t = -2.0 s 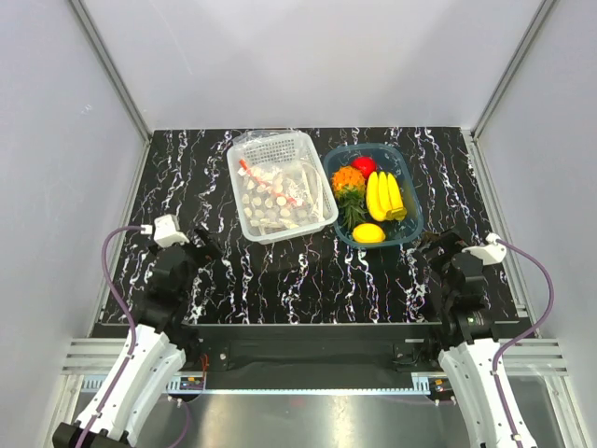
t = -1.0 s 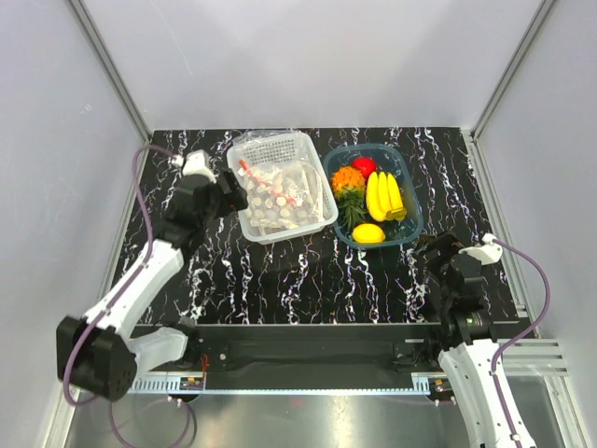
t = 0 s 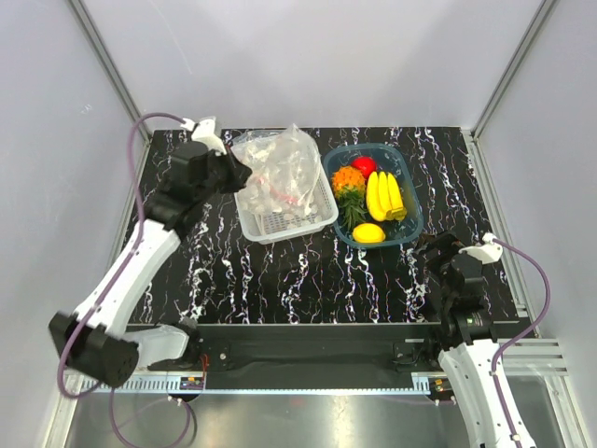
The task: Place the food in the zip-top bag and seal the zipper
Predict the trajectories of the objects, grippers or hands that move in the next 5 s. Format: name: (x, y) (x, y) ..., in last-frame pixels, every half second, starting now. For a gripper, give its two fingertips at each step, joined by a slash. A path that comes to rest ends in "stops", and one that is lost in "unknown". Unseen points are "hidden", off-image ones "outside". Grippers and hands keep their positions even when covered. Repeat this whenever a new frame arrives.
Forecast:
clear polka-dot zip bag with white zipper: (279, 173) (304, 258) (295, 309) (295, 310) (295, 310) (295, 310) (289, 304) (273, 294) (271, 288) (271, 287) (271, 281)
robot's left gripper: (251, 171)/(251, 171) (268, 238)/(268, 238) (230, 258)/(260, 260) (258, 255)/(290, 264) (312, 289)/(343, 310) (326, 298)/(351, 318) (328, 303)/(329, 303) (300, 279)/(300, 279) (295, 268)/(295, 268) (296, 266)/(296, 266) (282, 263)/(282, 263)
robot's right gripper: (422, 235)/(444, 253) (420, 235)/(443, 253) (420, 236)/(443, 253) (419, 236)/(442, 253) (419, 236)/(441, 253) (419, 235)/(442, 253) (418, 235)/(441, 252) (380, 238)/(400, 242) (343, 249)/(359, 249) (313, 276)/(331, 274) (306, 267)/(306, 267)

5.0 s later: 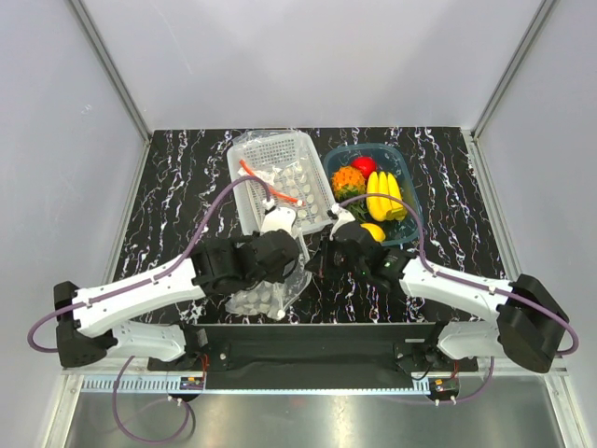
clear polka-dot zip bag with white zipper: (271, 281) (266, 274) (265, 274) (257, 276) stops
toy pineapple: (350, 194) (350, 194) (350, 194) (350, 194) (350, 194) (350, 194) (350, 194) (350, 192) (352, 181) (350, 181) (326, 244)
robot's left gripper: (279, 262)/(279, 262) (272, 251)/(272, 251) (245, 247)/(246, 248) (256, 251)/(257, 251) (266, 252)/(266, 252) (271, 253)/(271, 253) (272, 254)/(272, 254) stops
robot's right gripper: (307, 266)/(307, 266) (304, 262)/(304, 262) (312, 265)/(314, 265) (304, 265)/(326, 262) (331, 232)/(355, 234) (350, 207)/(374, 212) (344, 203)/(368, 206) (349, 211)/(357, 212) (355, 192)/(358, 192) (356, 198)/(358, 197) (340, 270)/(341, 269)

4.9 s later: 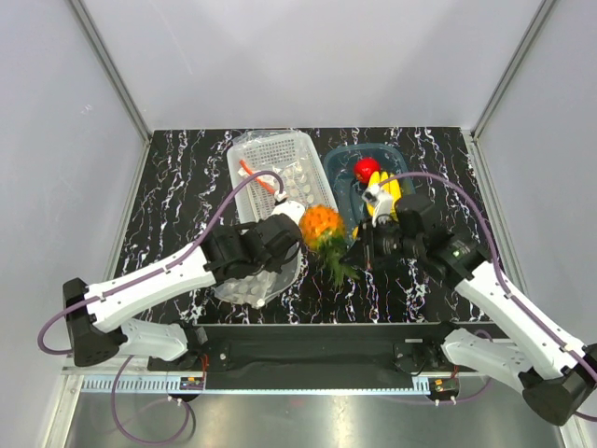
clear polka-dot zip bag with white zipper: (258, 274) (258, 274) (248, 273) (247, 272) (263, 274) (283, 271) (293, 262) (317, 314) (319, 306) (319, 304) (309, 270)
toy pineapple: (327, 241) (317, 265) (305, 271) (303, 282) (304, 289) (305, 281) (302, 263) (324, 313) (322, 312) (319, 308) (316, 268)
robot's left gripper: (276, 253)/(276, 253) (278, 253)/(278, 253) (280, 252)/(280, 252) (283, 253)/(284, 253) (305, 275)/(305, 275) (316, 290)/(316, 291) (326, 293)/(326, 293) (327, 282)/(327, 282) (315, 277)/(315, 277) (306, 275)/(306, 275) (282, 248)/(282, 248)
robot's right gripper: (341, 260)/(342, 259) (333, 288)/(334, 288) (313, 295)/(313, 295) (314, 304)/(315, 303) (314, 312)/(314, 312) (320, 300)/(321, 299) (319, 286)/(320, 285) (322, 284)/(334, 279) (332, 278)/(349, 273) (348, 277)/(362, 275) (339, 247)/(339, 247)

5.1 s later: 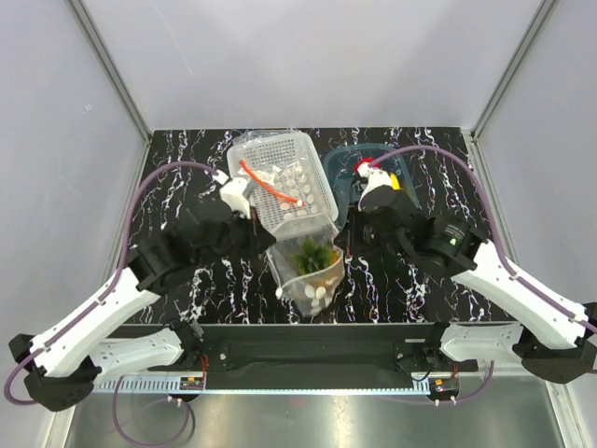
clear polka-dot zip bag with white zipper: (307, 265) (270, 280) (256, 278) (256, 279) (254, 279) (253, 280) (251, 280) (248, 284) (241, 286) (234, 291) (237, 289)
toy pineapple: (315, 262) (268, 286) (252, 279) (252, 280) (251, 280) (250, 280) (248, 280) (246, 283) (242, 284) (237, 283) (240, 279)
yellow lemon: (368, 233) (368, 233) (368, 233) (368, 233) (367, 233) (360, 229) (342, 212) (282, 238) (247, 267) (239, 308) (246, 303)
robot's left gripper: (274, 239)/(274, 239) (245, 239)/(246, 239) (247, 242)/(247, 242) (245, 245)/(246, 245) (246, 250)/(246, 250) (244, 251)/(245, 251) (242, 253)/(243, 253) (236, 256)/(236, 256) (233, 262)/(233, 262) stops
robot's right gripper: (336, 240)/(336, 240) (315, 255)/(331, 252) (342, 226)/(371, 229) (357, 218)/(387, 232) (354, 220)/(380, 235) (356, 219)/(374, 230) (333, 206)/(353, 209) (265, 250)/(282, 237) (239, 272)/(259, 258) (227, 317)/(251, 294) (241, 298)/(257, 285)

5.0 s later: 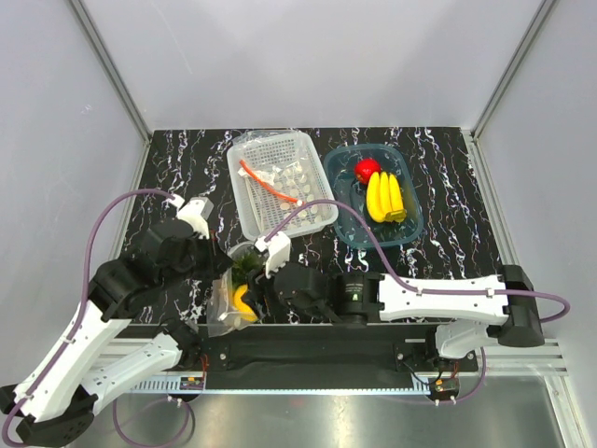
red apple: (367, 170) hidden (367, 170) (366, 171) hidden hidden (358, 159) (303, 216) (247, 275) (230, 291) (229, 291)
robot's left gripper: (232, 261)/(232, 261) (233, 258)/(233, 258) (233, 259)/(233, 259) (235, 260)/(235, 260) (235, 260)/(235, 260) (235, 260)/(235, 260) (235, 259)/(235, 260) (228, 258)/(229, 258) (225, 262)/(225, 262) (226, 264)/(226, 264) (219, 263)/(220, 263)
robot's right gripper: (243, 297)/(259, 284) (324, 207)/(342, 207) (344, 165)/(365, 171) (354, 161)/(378, 168) (356, 171)/(376, 176) (360, 163)/(381, 168) (345, 161)/(370, 163) (277, 253)/(298, 237) (242, 307)/(259, 287) (226, 310)/(248, 286) (228, 305)/(252, 279)

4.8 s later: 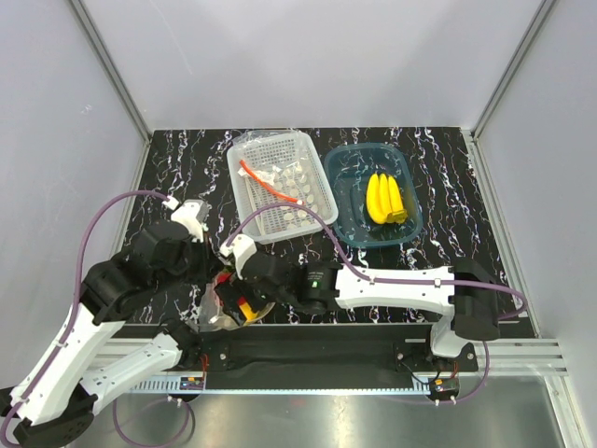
clear polka-dot zip bag with white zipper: (235, 292) (235, 290) (233, 290) (232, 289) (232, 289) (231, 289) (254, 282) (269, 286) (293, 269) (295, 270) (305, 264)
toy pineapple: (232, 280) (231, 278) (230, 278) (229, 278) (231, 278) (231, 277) (274, 275) (272, 271) (299, 260) (302, 260) (312, 255)
yellow lemon: (244, 307) (243, 309) (243, 308) (242, 306) (241, 306) (240, 306) (265, 295) (284, 288) (297, 290) (295, 292) (304, 287)
red apple: (229, 289) (229, 294) (218, 298) (211, 301) (211, 301) (211, 301) (234, 285) (258, 300) (286, 289) (284, 292) (291, 291)
robot's left gripper: (222, 264)/(222, 264) (217, 263)/(217, 263) (214, 266)/(215, 266) (213, 265)/(214, 265) (212, 264)/(213, 264) (212, 264)/(213, 264) (238, 260)/(238, 260) (276, 267)/(277, 267) (275, 247)/(276, 247) (277, 262)/(291, 267) (254, 257)/(278, 275)
robot's right gripper: (225, 309)/(249, 283) (239, 291)/(247, 282) (226, 304)/(229, 301) (235, 286)/(247, 276) (268, 283)/(285, 275) (268, 293)/(276, 291) (257, 266)/(257, 266) (286, 261)/(286, 261) (300, 247)/(300, 247) (305, 253)/(305, 253) (321, 243)/(321, 243)

